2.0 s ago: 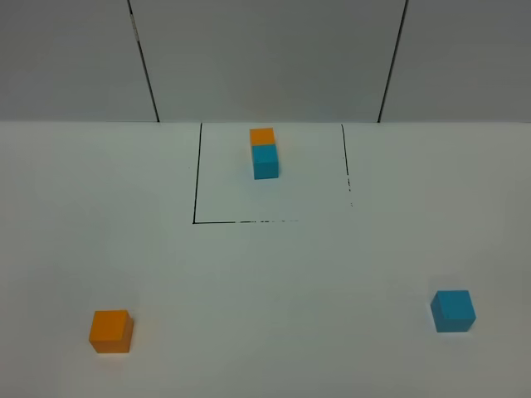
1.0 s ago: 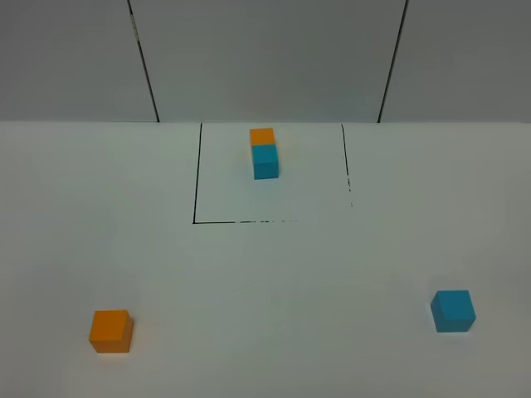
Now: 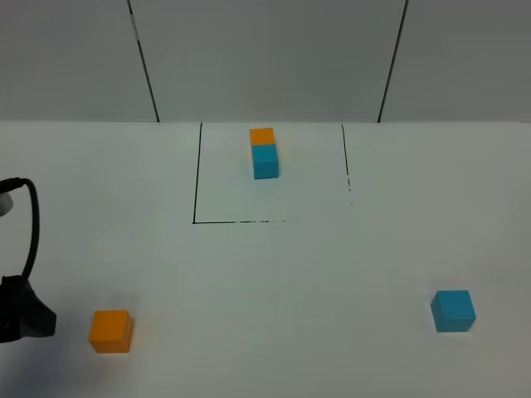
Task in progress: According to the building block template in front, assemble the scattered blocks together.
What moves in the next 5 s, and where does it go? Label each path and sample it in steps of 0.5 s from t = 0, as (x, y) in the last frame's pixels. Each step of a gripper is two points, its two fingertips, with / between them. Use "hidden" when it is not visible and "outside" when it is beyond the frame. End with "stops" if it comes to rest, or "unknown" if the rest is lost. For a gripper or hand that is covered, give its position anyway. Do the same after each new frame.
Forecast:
orange cube: (111, 332) (111, 332) (111, 332) (111, 332) (111, 332) (112, 332) (123, 291) (190, 240) (287, 244) (300, 274) (300, 273)
left gripper: (0, 352)/(53, 332) (22, 344)/(83, 331) (45, 335)/(112, 330) (62, 339)/(129, 336) (79, 344)/(145, 342) (90, 344)/(138, 344) (103, 293)/(144, 304) (178, 236)/(205, 255) (281, 240)/(298, 264) (297, 267)/(302, 300) (300, 264)/(299, 296)

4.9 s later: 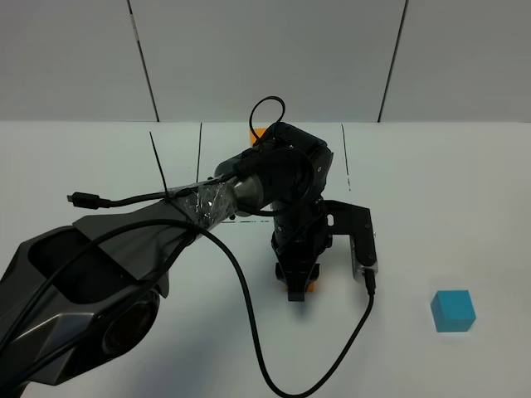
left gripper: (299, 265)/(296, 299) (305, 255)/(311, 280) (312, 245)/(327, 262) (244, 193)/(259, 209) (38, 253)/(54, 268) outside outside outside outside outside outside

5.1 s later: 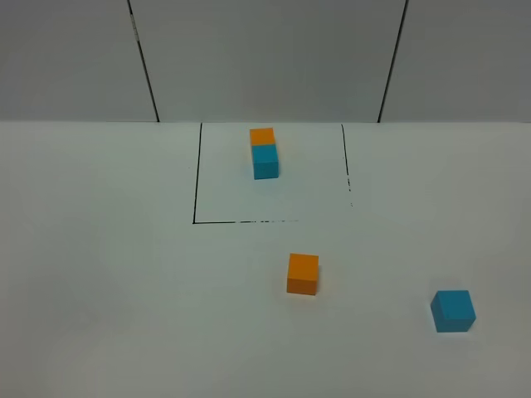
blue cube: (453, 311) (453, 311) (453, 311) (453, 311) (456, 311) (459, 310) (443, 305) (386, 274) (360, 268) (350, 275) (343, 278)
right gripper: outside outside (462, 320)/(519, 330) (416, 304)/(491, 308) (427, 314)/(485, 317) (438, 325)/(480, 326) (429, 320)/(459, 325) (384, 279)/(392, 305) (362, 268)/(362, 303) (352, 273)/(353, 309) (347, 276)/(348, 314)

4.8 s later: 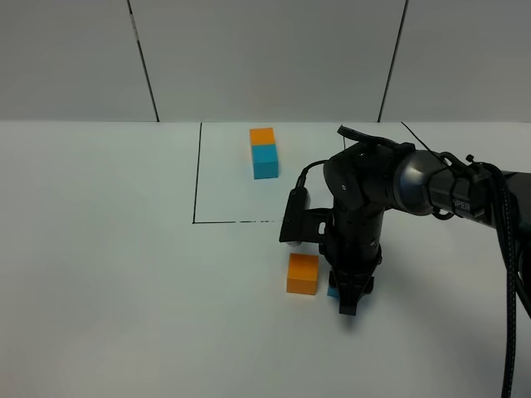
blue cube: (344, 279) (342, 278) (339, 277) (334, 277) stops
right gripper: (347, 276)/(348, 313) (347, 276)/(348, 314) (346, 276)/(348, 314) (343, 275)/(348, 313) (341, 273)/(348, 312) (338, 268)/(345, 311) (320, 249)/(335, 271) (369, 176)/(383, 195) (440, 165)/(452, 189) (459, 189)/(474, 213) (402, 201)/(424, 224)

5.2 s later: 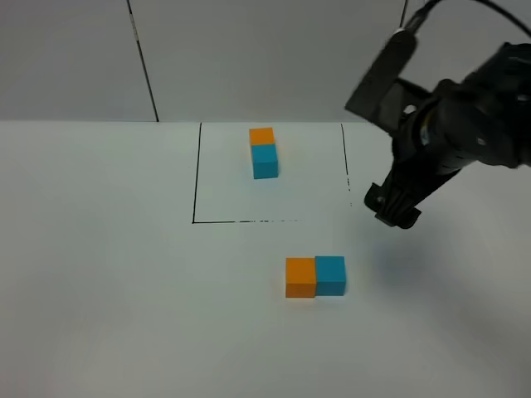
orange cube: (301, 278) (301, 278) (301, 278) (301, 278) (301, 278) (301, 278) (301, 278) (300, 281) (287, 252) hidden hidden
blue cube: (330, 276) (330, 276) (330, 276) (330, 276) hidden hidden (330, 276) (330, 281) (311, 265) (303, 262) (287, 277)
right gripper: (373, 203)/(398, 225) (361, 224)/(380, 252) (350, 245)/(361, 280) (338, 262)/(345, 303) (330, 264)/(337, 307) (322, 267)/(330, 315) (317, 272)/(323, 324) (315, 281)/(320, 329) (304, 252)/(291, 282) (319, 250)/(282, 259) (304, 266)/(268, 270)

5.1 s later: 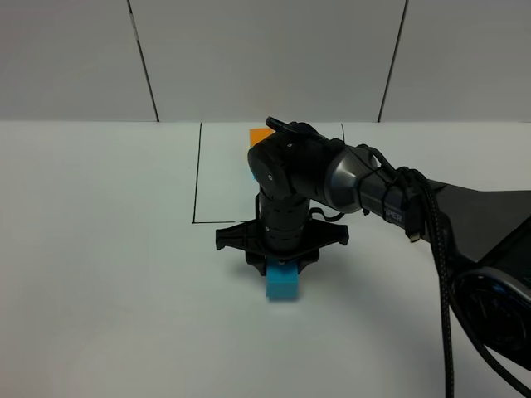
blue cube: (282, 280) (279, 284) (277, 288) stops
right gripper: (300, 269)/(264, 274) (298, 276)/(259, 279) (297, 282)/(254, 285) (297, 272)/(237, 274) (325, 230)/(247, 226) (446, 142)/(376, 125) (529, 141)/(508, 124) outside outside outside outside

